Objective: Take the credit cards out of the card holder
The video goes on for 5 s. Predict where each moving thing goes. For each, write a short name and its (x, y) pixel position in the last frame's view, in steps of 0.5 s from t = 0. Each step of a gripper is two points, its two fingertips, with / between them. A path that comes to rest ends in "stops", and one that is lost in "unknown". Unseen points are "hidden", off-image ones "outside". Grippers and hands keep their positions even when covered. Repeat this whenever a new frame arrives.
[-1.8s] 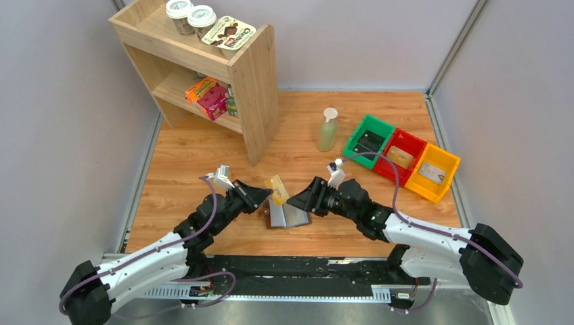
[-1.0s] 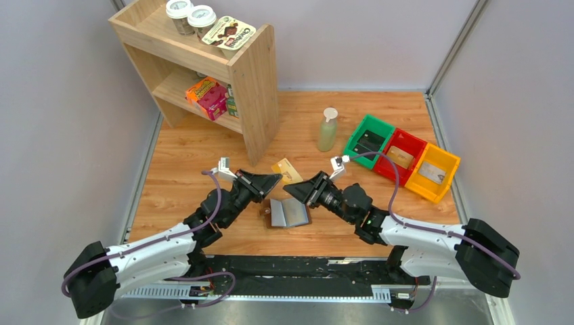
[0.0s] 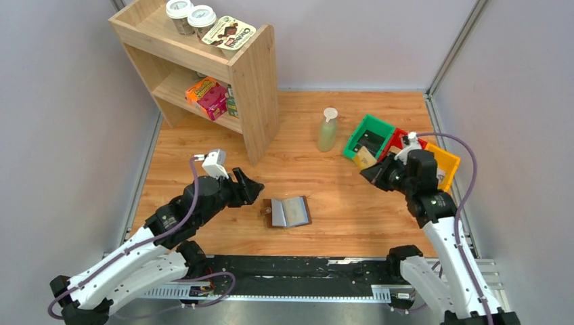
first gold credit card: (365, 160) (398, 158) (399, 159) (396, 161) stops
left gripper: (264, 185)/(261, 189) (255, 188)/(250, 194) (252, 189)/(247, 196) (249, 189)/(244, 196) (254, 190)/(249, 197) (272, 193)/(266, 199) (280, 201)/(274, 205) (272, 215)/(269, 220) stops
right gripper: (361, 171)/(362, 174) (395, 165)/(397, 167) (398, 160)/(403, 165) (396, 157)/(407, 166) (382, 161)/(395, 171) (338, 180)/(347, 189) (306, 197)/(312, 204) (295, 209)/(300, 215) (288, 209)/(293, 216) stops

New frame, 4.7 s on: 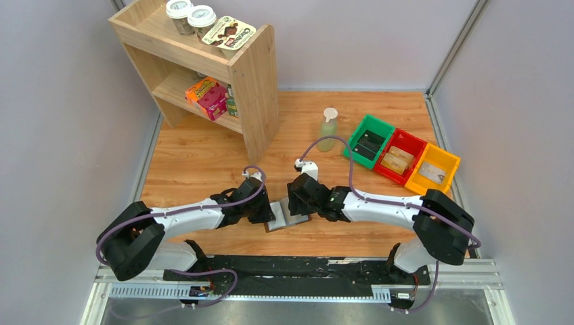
left gripper: (274, 215)/(271, 221) (275, 215)/(272, 221) (275, 215)/(272, 221) (275, 215)/(272, 221) (276, 215)/(272, 221) (272, 217)/(269, 223) (263, 214)/(259, 220) (266, 205)/(261, 211) (277, 197)/(273, 203) (284, 204)/(277, 209) (288, 209)/(281, 214)
right gripper: (288, 207)/(292, 215) (287, 210)/(292, 218) (285, 214)/(292, 217) (285, 213)/(292, 218) (282, 212)/(288, 219) (274, 217)/(282, 221) (267, 221)/(276, 223) (269, 212)/(278, 217) (283, 198)/(291, 207) (287, 202)/(295, 208) (291, 205)/(298, 209)

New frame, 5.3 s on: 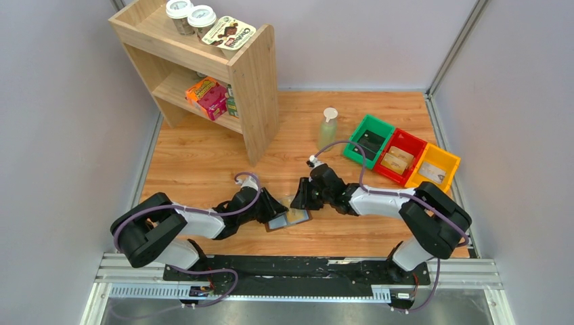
second gold credit card: (294, 211) (294, 210) (294, 210) (294, 209) (294, 208) (293, 209) (291, 209) (288, 209) (282, 210) (271, 209) (270, 203)
left gripper: (289, 209)/(282, 214) (289, 209)/(282, 214) (290, 207)/(283, 212) (290, 206)/(283, 211) (290, 205)/(284, 210) (289, 203)/(284, 208) (287, 204)/(284, 207) (283, 206)/(282, 207) (277, 207)/(276, 209) (266, 207)/(266, 209) (266, 201)/(265, 203)
right gripper: (291, 205)/(298, 209) (294, 205)/(301, 209) (295, 204)/(301, 208) (295, 202)/(301, 206) (295, 199)/(301, 203) (294, 200)/(300, 204) (293, 201)/(299, 205) (291, 202)/(297, 207) (289, 203)/(295, 207) (291, 205)/(297, 208) (293, 193)/(299, 198)

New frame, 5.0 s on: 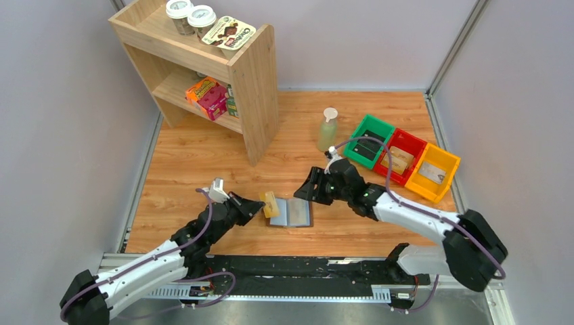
second gold credit card: (270, 205) (276, 187) (282, 179) (287, 174) (334, 163) (393, 159) (396, 159) (396, 162) stops
left gripper: (265, 203)/(265, 205) (272, 186)/(271, 189) (277, 180)/(276, 183) (278, 177)/(277, 181) (271, 181)/(268, 187) (256, 186)/(252, 192) (251, 192)/(246, 199) (247, 191)/(243, 199) (249, 192)/(244, 199) (258, 197)/(253, 203) (272, 207)/(267, 211)
right gripper: (293, 194)/(300, 198) (290, 187)/(294, 193) (286, 184)/(289, 188) (288, 181)/(290, 184) (332, 169)/(334, 172) (394, 160)/(396, 163) (398, 161)/(400, 162) (390, 159)/(395, 162) (390, 153)/(401, 159) (357, 154)/(364, 160) (321, 184)/(328, 190)

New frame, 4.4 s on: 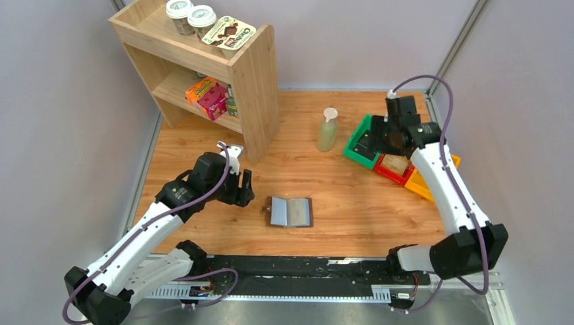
left gripper: (254, 195)/(249, 201) (268, 204)/(263, 209) (282, 214)/(277, 217) (282, 214)/(276, 218) (282, 215)/(276, 219) (280, 216)/(274, 221) (270, 218)/(265, 223) (263, 218)/(257, 223) (267, 211)/(262, 216) (284, 207)/(277, 211) (292, 208)/(284, 212)
right gripper: (366, 146)/(373, 152) (330, 177)/(337, 182) (295, 207)/(301, 212) (291, 210)/(297, 215) (288, 212)/(294, 218) (282, 214)/(289, 218) (272, 217)/(281, 219) (269, 218)/(278, 219) (273, 206)/(282, 211) (296, 202)/(302, 207) (300, 208)/(307, 212)

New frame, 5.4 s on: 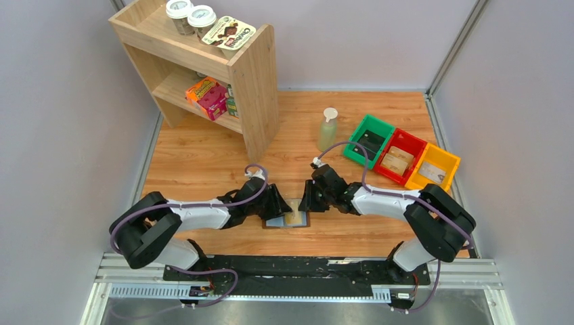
left gripper: (292, 210)/(284, 215) (290, 210)/(283, 214) (288, 209)/(281, 214) (285, 211)/(280, 215) (281, 214)/(275, 218) (286, 217)/(281, 222) (287, 213)/(282, 219) (286, 208)/(281, 214) (285, 204)/(280, 209) (285, 201)/(279, 206) (284, 199)/(279, 204)

